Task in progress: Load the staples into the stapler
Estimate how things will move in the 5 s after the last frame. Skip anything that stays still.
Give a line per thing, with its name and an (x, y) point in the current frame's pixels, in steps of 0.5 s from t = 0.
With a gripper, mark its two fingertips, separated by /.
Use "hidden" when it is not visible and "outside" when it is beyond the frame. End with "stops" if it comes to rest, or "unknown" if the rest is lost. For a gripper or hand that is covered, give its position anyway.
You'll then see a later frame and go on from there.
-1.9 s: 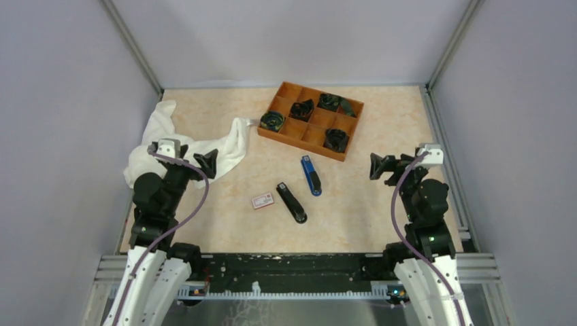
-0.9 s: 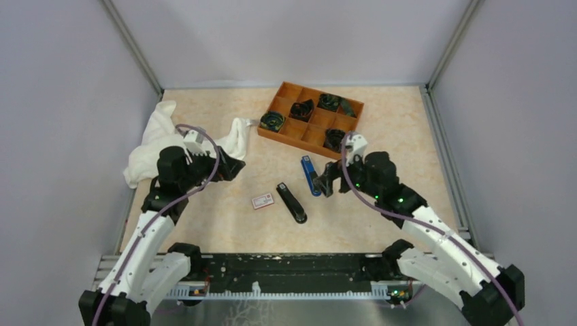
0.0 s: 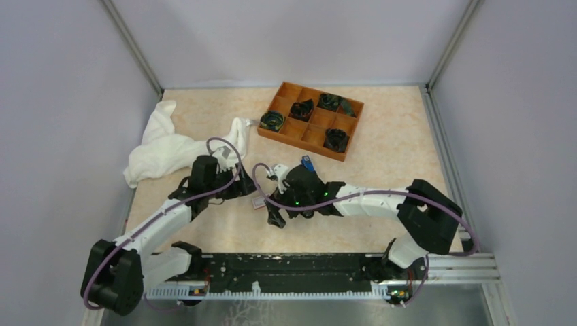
black stapler: (297, 199) hidden hidden hidden (325, 170) stops
blue stapler: (311, 175) (312, 173) hidden hidden (325, 158) stops
white and red staple box sleeve: (262, 201) (262, 201) (262, 201) (265, 203) (272, 209) (273, 211) hidden hidden hidden hidden hidden
robot's left gripper: (243, 190)/(259, 186) (244, 197)/(258, 193) (245, 199)/(258, 195) (253, 199)/(264, 196) (266, 200)/(276, 198) (260, 204)/(270, 201) (258, 204)/(265, 201) (261, 205)/(265, 203) (261, 205)/(264, 203) stops
robot's right gripper: (269, 221)/(284, 205) (273, 217)/(290, 201) (279, 194)/(299, 183) (300, 183)/(322, 176) (289, 200)/(307, 185) (280, 217)/(290, 196) (275, 218)/(283, 199) (276, 217)/(281, 202) (276, 218)/(279, 203) (275, 218)/(278, 203) (272, 218)/(274, 204)

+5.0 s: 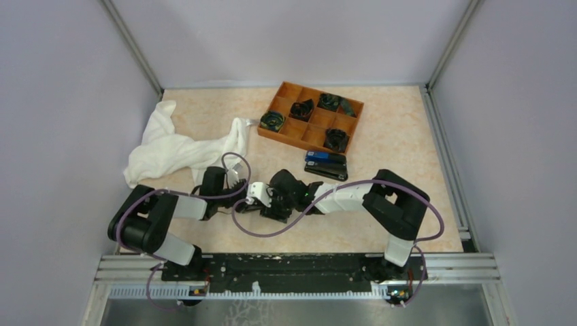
robot's left gripper: (265, 205)/(267, 204) (266, 208)/(268, 206) (266, 209)/(267, 207) (266, 210)/(267, 208) (268, 208)/(268, 208) (269, 211)/(270, 209) (270, 212)/(272, 210) (266, 209)/(271, 203) (241, 198)/(257, 186) (238, 201)/(254, 187) (244, 206)/(260, 191)
robot's right gripper: (272, 218)/(274, 204) (271, 217)/(273, 205) (272, 217)/(274, 203) (276, 217)/(277, 204) (275, 218)/(276, 206) (273, 217)/(274, 207) (270, 218)/(271, 207) (271, 215)/(272, 205) (265, 209)/(268, 198) (262, 205)/(266, 191) (276, 211)/(281, 195)

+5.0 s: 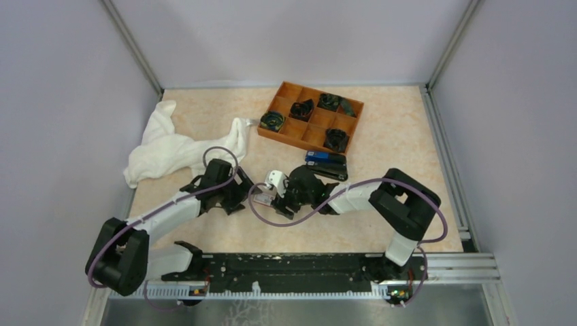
robot's right gripper: (276, 211)/(282, 195) (273, 211)/(278, 195) (269, 211)/(273, 199) (267, 211)/(270, 200) (264, 212)/(268, 201) stops

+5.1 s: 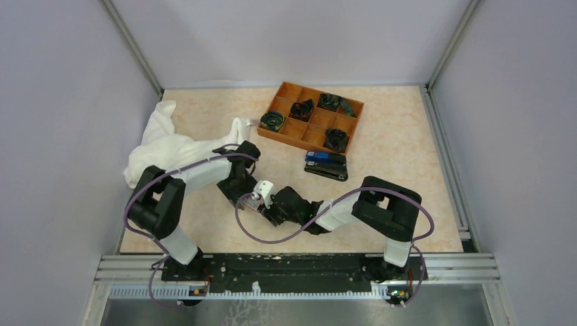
white and red staple box sleeve: (253, 204) (253, 204) (254, 205) (252, 204) (245, 201) stops
robot's left gripper: (242, 208)/(255, 198) (245, 205)/(254, 198) (244, 204)/(253, 197) (242, 203)/(251, 196) (233, 201)/(242, 193) (224, 203)/(243, 188) (222, 177)/(243, 166) (211, 160)/(234, 156) (221, 162)/(243, 161) (227, 162)/(249, 162) (232, 163)/(253, 164)
robot's right gripper: (263, 213)/(268, 205) (262, 214)/(267, 206) (263, 215)/(267, 207) (267, 217)/(270, 209) (268, 219)/(272, 210) (275, 215)/(280, 204) (287, 209)/(296, 194) (313, 179)/(332, 166) (322, 171)/(343, 161) (314, 179)/(331, 171) (318, 181)/(331, 174)

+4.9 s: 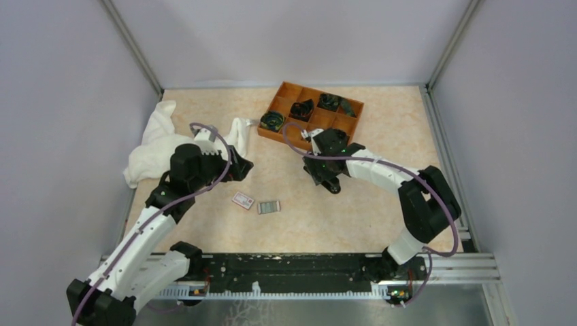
black stapler: (322, 178) (321, 178) (306, 177) (296, 173) (288, 171) (283, 170) (284, 169) (285, 168) (293, 171) (301, 176) (299, 176)
robot's left gripper: (230, 163)/(251, 163) (240, 166)/(259, 167) (262, 178)/(276, 177) (279, 185)/(291, 183) (283, 183)/(289, 182) (288, 182)/(288, 181) (278, 181)/(279, 181) (278, 184)/(279, 184) (284, 198)/(285, 198) (294, 210)/(295, 210) (295, 207)/(296, 207)
robot's right gripper: (316, 180)/(331, 172) (322, 180)/(328, 177) (307, 177)/(313, 175) (295, 172)/(301, 170) (290, 171)/(295, 170) (286, 175)/(291, 173) (292, 166)/(297, 163) (299, 154)/(303, 152) (301, 135)/(305, 134) (297, 134)/(301, 134) (298, 129)/(304, 129)

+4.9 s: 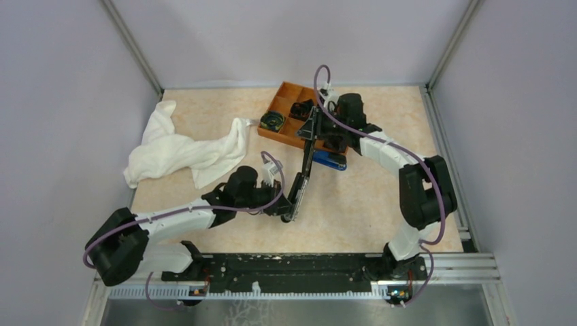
black stapler: (301, 177) (295, 172) (290, 167) (289, 167) (290, 167) (292, 167) (295, 177) stops
robot's left gripper: (295, 209)/(296, 209) (295, 200)/(296, 200) (294, 192)/(295, 192) (294, 193)/(295, 193) (295, 193)/(296, 193) (293, 192)/(298, 192) (274, 188)/(286, 185) (252, 188)/(266, 181) (252, 190)/(267, 184) stops
robot's right gripper: (297, 133)/(301, 133) (301, 118)/(315, 116) (295, 157)/(309, 154) (288, 163)/(300, 161) (289, 167)/(296, 166) (291, 168)/(295, 167) (296, 176)/(300, 174) (294, 179)/(298, 178) (300, 166)/(314, 160) (327, 159)/(349, 155) (322, 162)/(342, 157)

